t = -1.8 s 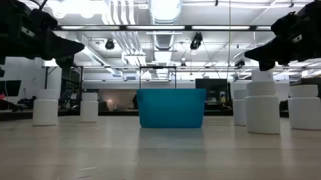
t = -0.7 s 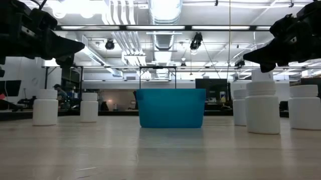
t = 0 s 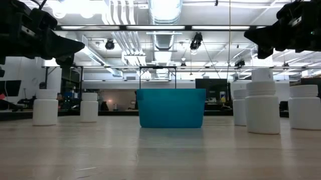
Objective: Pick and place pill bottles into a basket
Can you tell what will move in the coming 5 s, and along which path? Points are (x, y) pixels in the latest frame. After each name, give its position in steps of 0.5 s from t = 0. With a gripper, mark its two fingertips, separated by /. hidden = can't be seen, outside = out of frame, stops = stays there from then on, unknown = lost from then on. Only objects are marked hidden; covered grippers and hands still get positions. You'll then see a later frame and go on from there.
robot's right gripper: (244, 34)/(244, 34) (244, 14)/(244, 14) (240, 25)/(240, 25) (241, 47)/(241, 47) (240, 57)/(239, 58) (249, 52)/(239, 61) (261, 46)/(240, 61) (260, 65)/(237, 71) (256, 83)/(233, 87) (253, 87)/(231, 90) (253, 93)/(231, 94)

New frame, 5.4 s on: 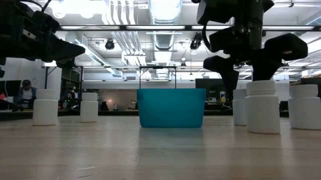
white pill bottle: (244, 107) (244, 107) (244, 107) (246, 107) (223, 81) (202, 67) (189, 77) (182, 88) (182, 93) hidden hidden
robot's right gripper: (253, 100)/(232, 100) (251, 103)/(231, 102) (252, 103)/(233, 103) (250, 101)/(237, 101) (225, 74)/(216, 75) (204, 60)/(198, 61) (188, 72)/(182, 73) (184, 87)/(178, 88) (186, 90)/(180, 91) (188, 96)/(182, 96) (188, 97)/(181, 96)

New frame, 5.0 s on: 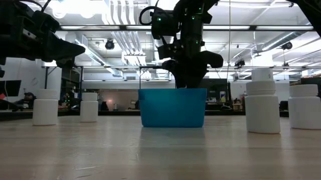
robot's right gripper: (188, 97)/(181, 96) (189, 97)/(182, 96) (190, 97)/(181, 96) (191, 97)/(182, 96) (191, 84)/(182, 84) (204, 59)/(193, 62) (230, 42)/(211, 49) (254, 29)/(228, 39) (274, 37)/(243, 47) (279, 69)/(247, 75) (269, 83)/(241, 86)

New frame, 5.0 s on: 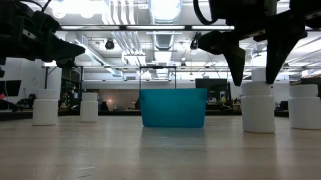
white pill bottle: (258, 107) (258, 107) (260, 107) (259, 103) (246, 84) (213, 55) (193, 52) (177, 56) (170, 61) (167, 69) (166, 80)
robot's right gripper: (269, 83)/(241, 86) (269, 92)/(240, 94) (270, 91)/(241, 94) (269, 95)/(249, 96) (252, 70)/(235, 73) (216, 42)/(205, 46) (191, 41)/(186, 45) (182, 49)/(179, 53) (170, 54)/(169, 57) (164, 57)/(163, 60) (164, 73)/(162, 75)

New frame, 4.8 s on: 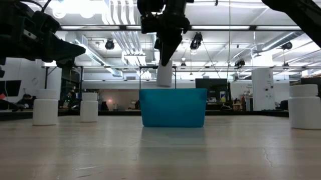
white pill bottle: (165, 73) (168, 89) hidden hidden hidden hidden hidden hidden hidden hidden hidden
robot's right gripper: (163, 65)/(162, 68) (166, 81)/(164, 83) (166, 93)/(164, 93) (166, 99)/(163, 99) (164, 97)/(160, 98) (162, 71)/(159, 73) (154, 25)/(151, 32) outside outside outside/(263, 2) outside

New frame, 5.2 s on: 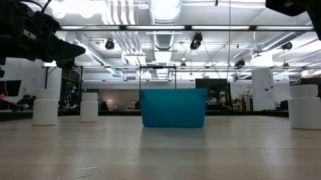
white pill bottle: hidden hidden hidden hidden hidden hidden (289, 37) (245, 24) (219, 35) (200, 46) (181, 56)
robot's right gripper: outside outside outside outside outside outside (309, 33)/(282, 44) (252, 21)/(239, 30) (221, 32)/(216, 38) (200, 44)/(197, 49) (174, 54)/(171, 58)

